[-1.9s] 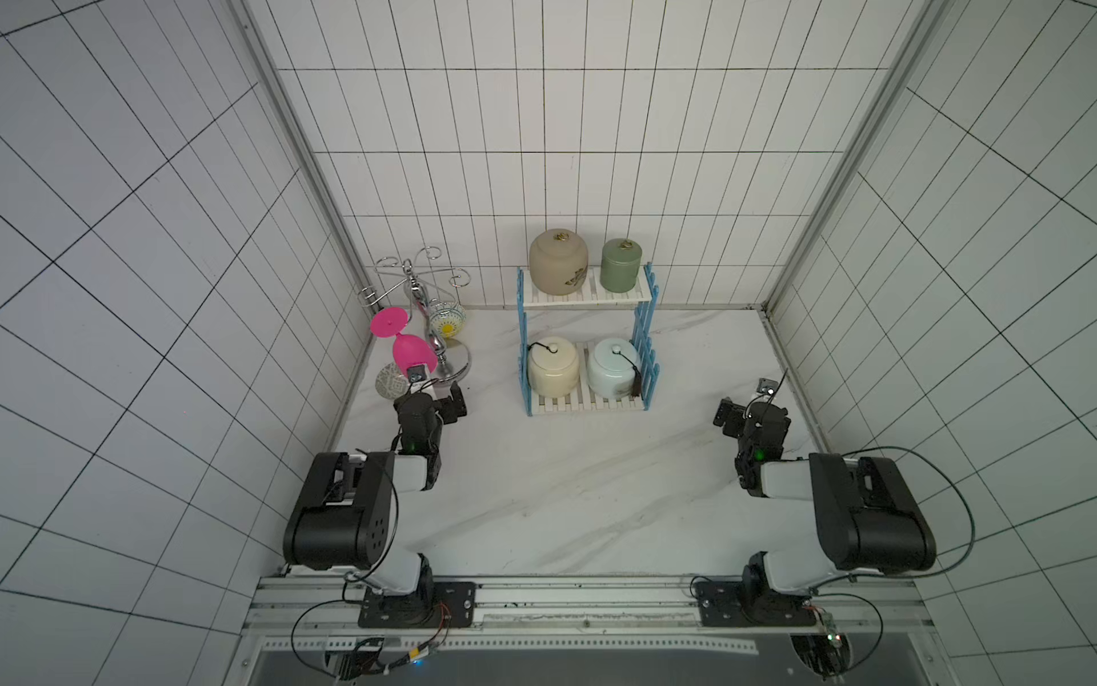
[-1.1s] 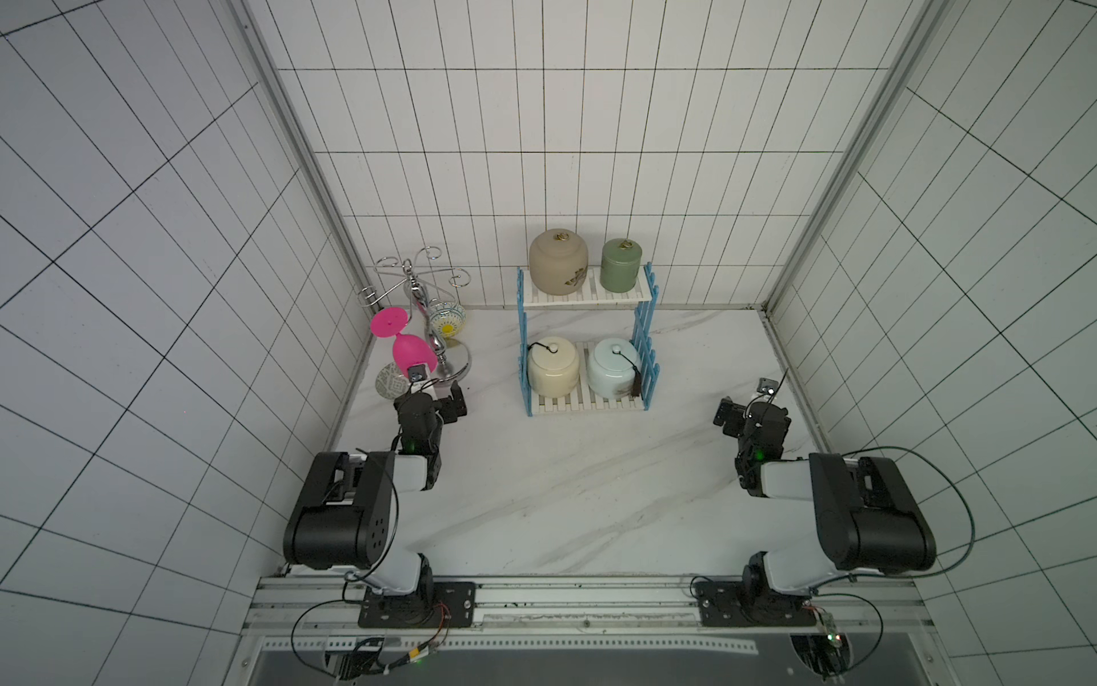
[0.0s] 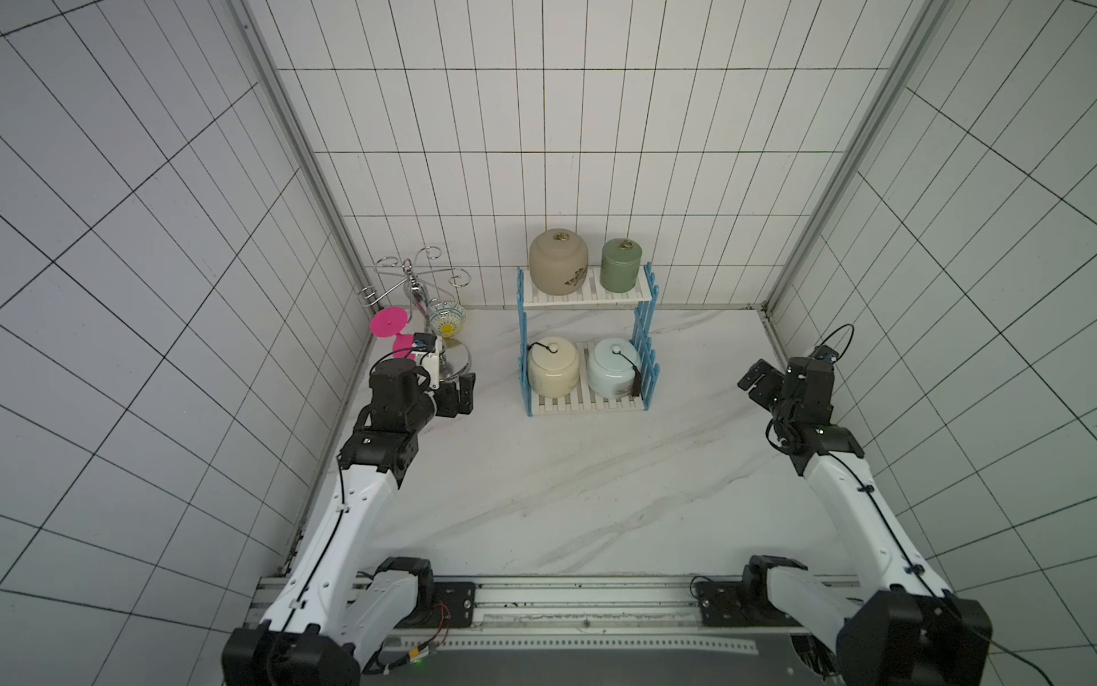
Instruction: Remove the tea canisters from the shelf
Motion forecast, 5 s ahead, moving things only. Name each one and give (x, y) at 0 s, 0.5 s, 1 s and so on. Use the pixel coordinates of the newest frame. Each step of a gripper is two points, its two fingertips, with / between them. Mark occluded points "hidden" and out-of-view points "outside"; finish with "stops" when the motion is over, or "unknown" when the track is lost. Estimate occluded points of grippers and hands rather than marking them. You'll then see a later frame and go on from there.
small green tea canister: (620, 266) (620, 266) (620, 266) (620, 266) (620, 266) (620, 266) (620, 266) (620, 266) (620, 266) (623, 270) (648, 291)
robot's right gripper: (753, 368)/(793, 395) (717, 341)/(764, 357) (676, 294)/(724, 295) (638, 262)/(684, 260) (617, 255)/(660, 252) (606, 247)/(647, 243) (600, 256)/(640, 252) (602, 256)/(637, 252) (601, 257)/(635, 252) (600, 263)/(635, 258) (628, 275)/(667, 270)

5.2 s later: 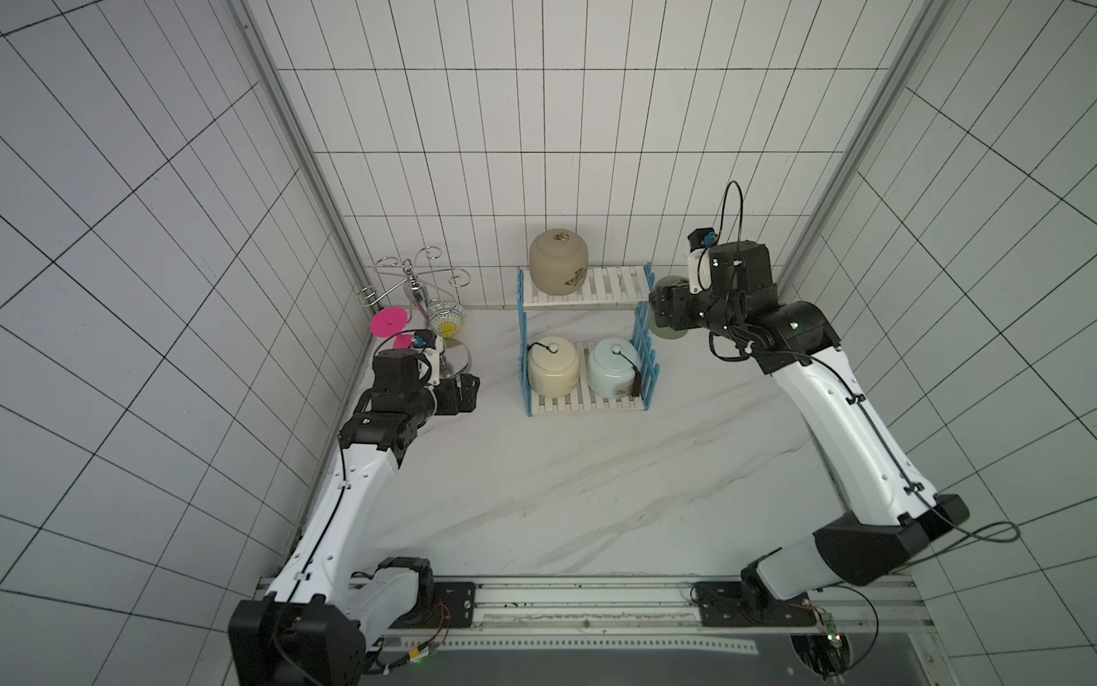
small green tea canister: (670, 307) (711, 370) (729, 417) (734, 434) (735, 447) (736, 456) stops
robot's left gripper: (435, 383)/(477, 382) (435, 383)/(477, 382) (435, 383)/(477, 382) (434, 383)/(476, 382) (434, 383)/(476, 382) (434, 383)/(476, 382) (434, 383)/(476, 382) (434, 383)/(476, 382) (434, 383)/(476, 382) (450, 387)/(489, 391) (460, 380)/(499, 392)
robot's right gripper: (652, 297)/(694, 292) (694, 359)/(738, 360) (714, 401)/(754, 414) (723, 419)/(761, 437) (726, 432)/(763, 453) (725, 440)/(761, 462) (724, 440)/(759, 462) (723, 438)/(763, 464) (725, 432)/(768, 459) (707, 384)/(754, 401) (659, 332)/(705, 331)

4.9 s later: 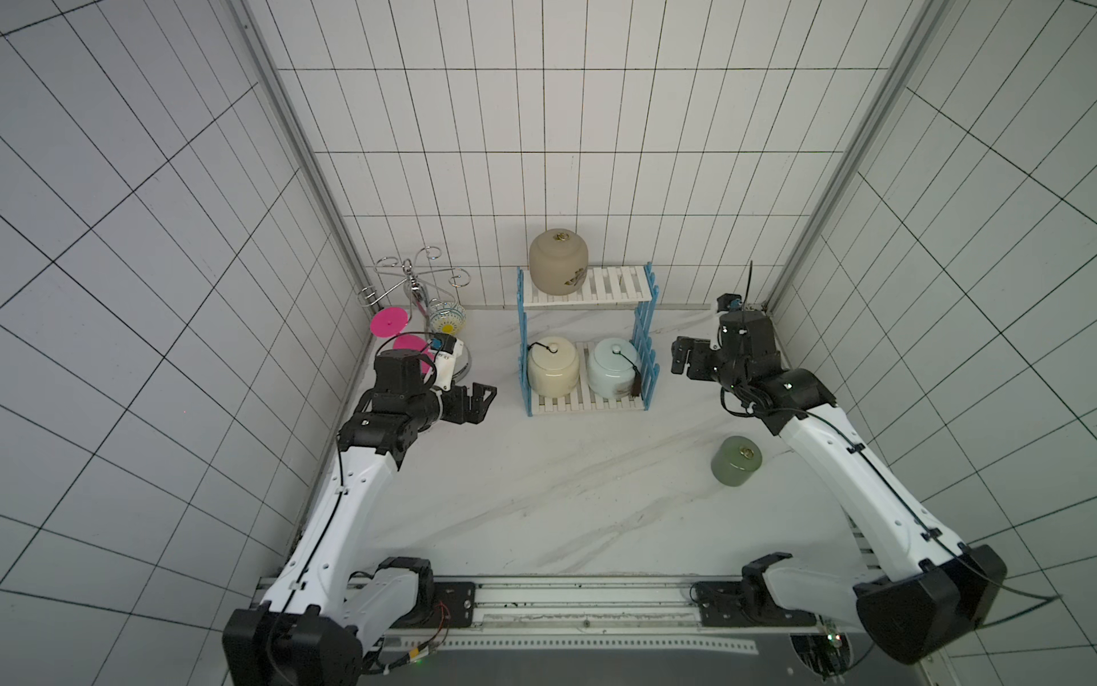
robot's left gripper: (456, 383)/(495, 391) (462, 393)/(502, 420) (455, 363)/(497, 381) (465, 276)/(503, 283) (474, 246)/(511, 244) (486, 247)/(526, 248) (489, 253)/(528, 255) (499, 254)/(538, 257) (507, 255)/(545, 259) stops
robot's right gripper: (673, 347)/(720, 351) (628, 301)/(674, 293) (582, 270)/(622, 260) (574, 249)/(610, 247) (571, 236)/(607, 231) (558, 234)/(592, 231) (545, 241)/(578, 235) (553, 244)/(589, 238) (558, 241)/(598, 234) (569, 240)/(599, 234) (578, 238)/(590, 234)

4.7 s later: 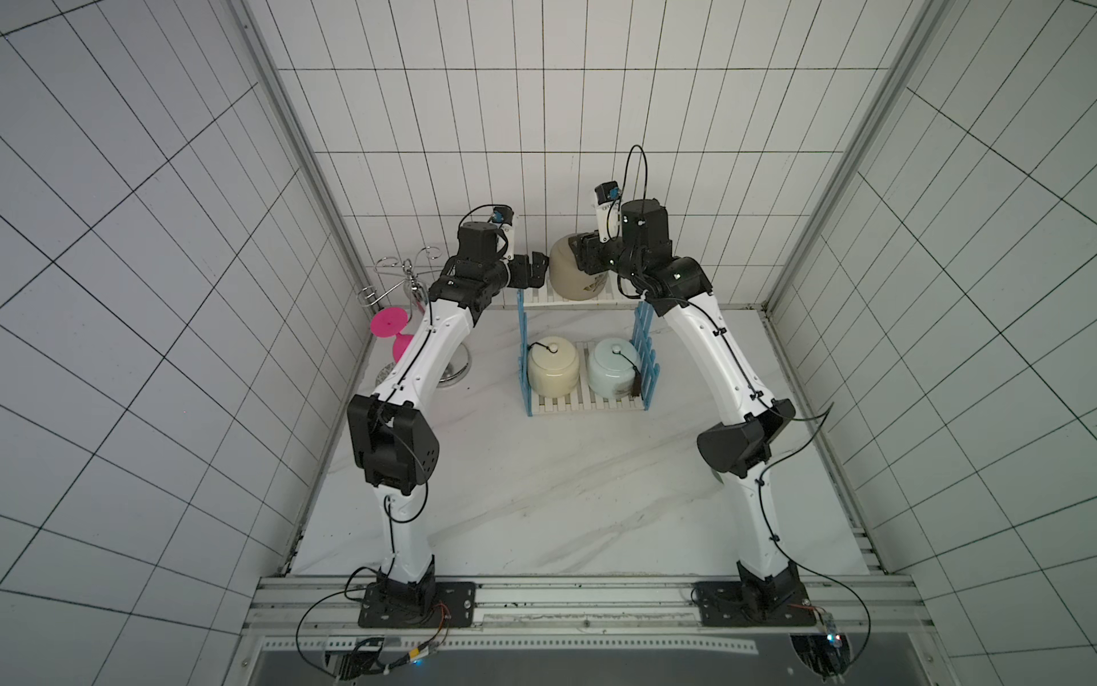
robot's left gripper: (511, 257)/(550, 261) (514, 258)/(552, 262) (514, 258)/(553, 261) (509, 245)/(548, 247) (510, 251)/(550, 254) (516, 258)/(556, 261) (519, 258)/(559, 262) (521, 258)/(560, 263) (514, 257)/(551, 260) (528, 232)/(553, 249) (547, 242)/(564, 261)
robot's right gripper: (570, 240)/(595, 234) (584, 233)/(585, 233) (583, 230)/(584, 230) (591, 222)/(592, 222) (579, 220)/(611, 216) (580, 238)/(609, 233) (589, 236)/(599, 233) (592, 231)/(593, 231) (602, 221)/(632, 217) (603, 270)/(637, 257) (606, 271)/(634, 255)

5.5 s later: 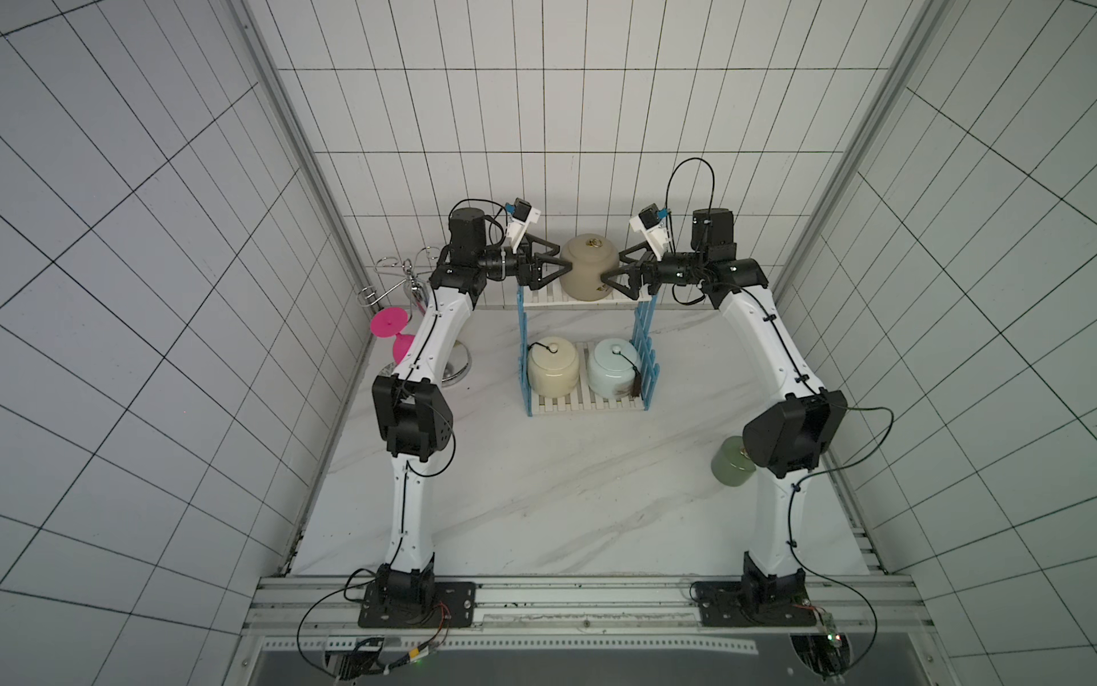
robot's left gripper: (562, 248)/(574, 266) (569, 251)/(578, 268) (570, 251)/(580, 268) (573, 253)/(585, 271) (575, 254)/(587, 272) (572, 250)/(586, 267) (538, 218)/(560, 235) (495, 249)/(531, 253) (446, 312)/(490, 315) (428, 339)/(469, 336) (425, 339)/(466, 335)
robot's right gripper: (602, 277)/(618, 256) (601, 279)/(615, 260) (602, 279)/(615, 260) (604, 281)/(617, 262) (605, 283)/(620, 264) (602, 286)/(620, 264) (613, 266)/(635, 240) (607, 260)/(634, 252) (591, 243)/(622, 236) (592, 246)/(616, 240) (598, 235)/(600, 234)

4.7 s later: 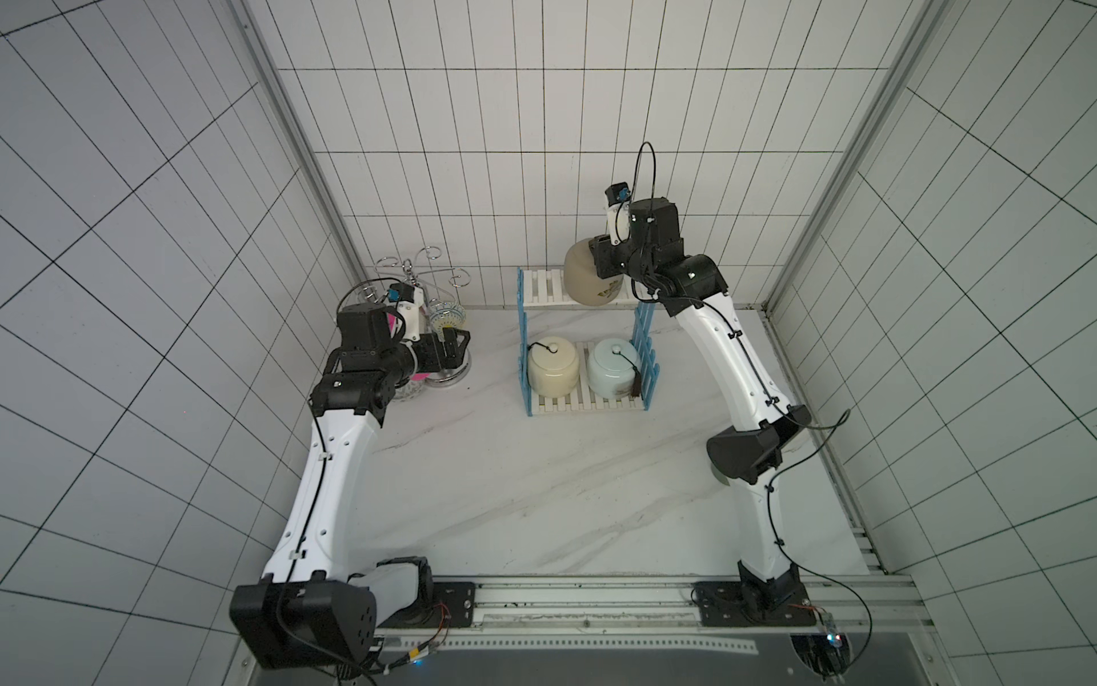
robot's right gripper: (593, 244)/(610, 239) (601, 232)/(602, 232) (610, 216)/(612, 215) (607, 210)/(629, 207) (587, 241)/(610, 234) (588, 237)/(601, 233) (590, 235)/(599, 232) (591, 232)/(601, 229) stops

